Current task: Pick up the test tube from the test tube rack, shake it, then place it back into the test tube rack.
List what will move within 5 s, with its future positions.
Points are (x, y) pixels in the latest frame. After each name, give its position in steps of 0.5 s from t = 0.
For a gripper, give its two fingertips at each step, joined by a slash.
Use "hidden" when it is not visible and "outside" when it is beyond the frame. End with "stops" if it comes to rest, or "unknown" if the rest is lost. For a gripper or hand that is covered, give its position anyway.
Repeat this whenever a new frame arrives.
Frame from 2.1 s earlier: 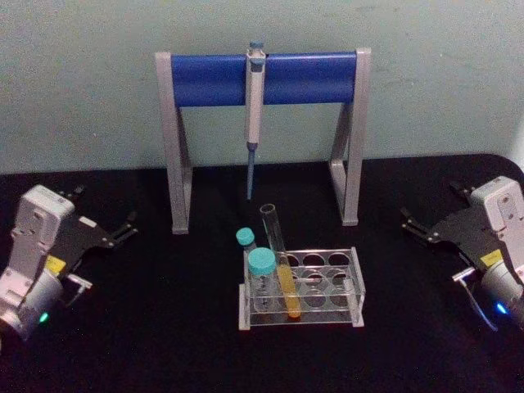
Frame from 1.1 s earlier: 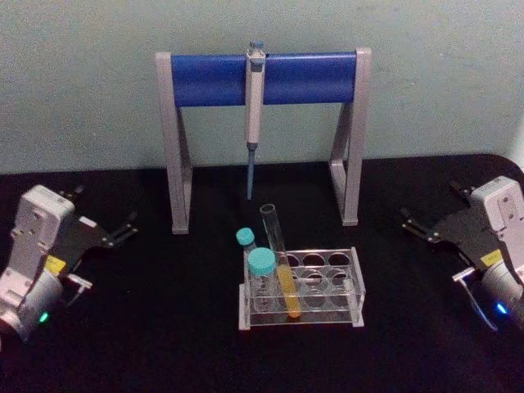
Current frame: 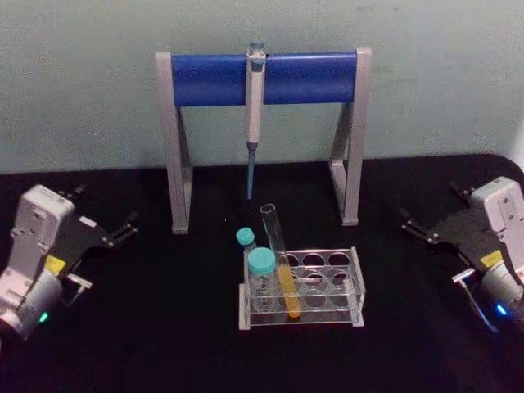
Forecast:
glass test tube with orange liquid: (281, 262) (281, 262) (281, 262) (281, 262) (281, 262) (281, 262) (281, 262) (281, 262) (283, 261) (285, 259) (289, 254)
robot's right gripper: (405, 211)/(452, 185) (375, 225)/(419, 195) (326, 245)/(360, 209) (284, 256)/(312, 217) (261, 248)/(288, 212) (253, 249)/(279, 213) (252, 248)/(278, 213) (257, 240)/(272, 220) (263, 234)/(270, 226) (264, 233)/(270, 224) (269, 229)/(276, 219)

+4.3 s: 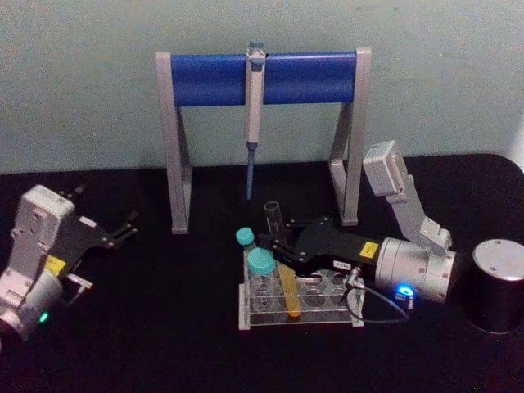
glass test tube with orange liquid: (283, 260) (287, 256) (293, 244) (300, 222) (304, 207) (308, 194) (311, 187) (308, 185) (304, 185) (300, 185) (328, 189)
robot's right gripper: (263, 234)/(270, 226) (266, 229)/(272, 220) (277, 224)/(284, 214) (286, 194)/(293, 185) (292, 177)/(299, 168) (294, 166)/(302, 157) (295, 159)/(303, 151) (323, 167)/(331, 159) (287, 178)/(295, 169) (287, 157)/(295, 149) (316, 157)/(325, 149)

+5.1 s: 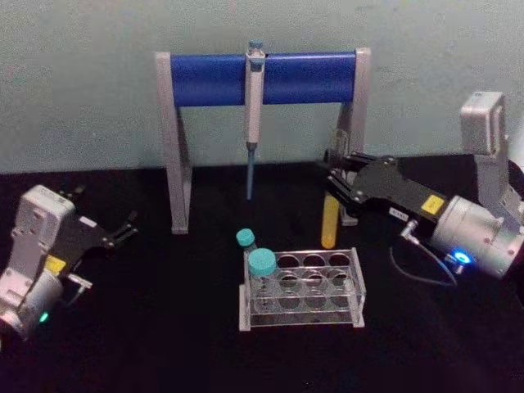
glass test tube with orange liquid: (333, 190) (310, 208) (301, 190) (301, 196) (300, 201) (300, 200) (308, 184) (310, 190) (301, 213) (296, 228) (296, 233)
robot's right gripper: (321, 162)/(329, 154) (289, 180)/(297, 171) (292, 158)/(300, 150) (309, 154)/(317, 147) (320, 178)/(328, 170) (284, 170)/(292, 161) (300, 153)/(309, 146) (299, 159)/(308, 151) (288, 187)/(295, 177) (282, 201)/(289, 191) (283, 206)/(290, 197)

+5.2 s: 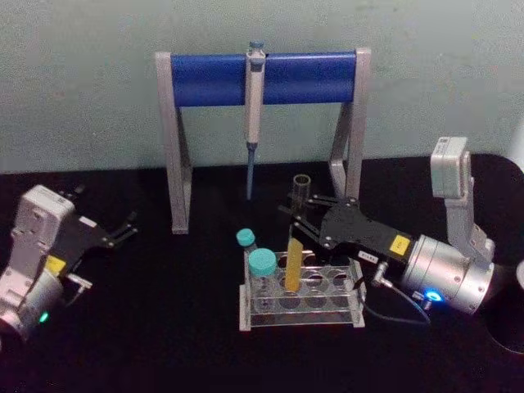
glass test tube with orange liquid: (296, 234) (293, 242) (291, 252) (290, 261) (288, 264) (286, 262) stops
robot's right gripper: (283, 206)/(290, 197) (279, 216)/(286, 207) (276, 229)/(283, 221) (274, 238)/(281, 229) (274, 239)/(282, 229) (266, 247)/(287, 220) (263, 252)/(292, 216) (282, 210)/(314, 170) (380, 182)/(429, 160) (380, 249)/(428, 231) (377, 261)/(423, 244)

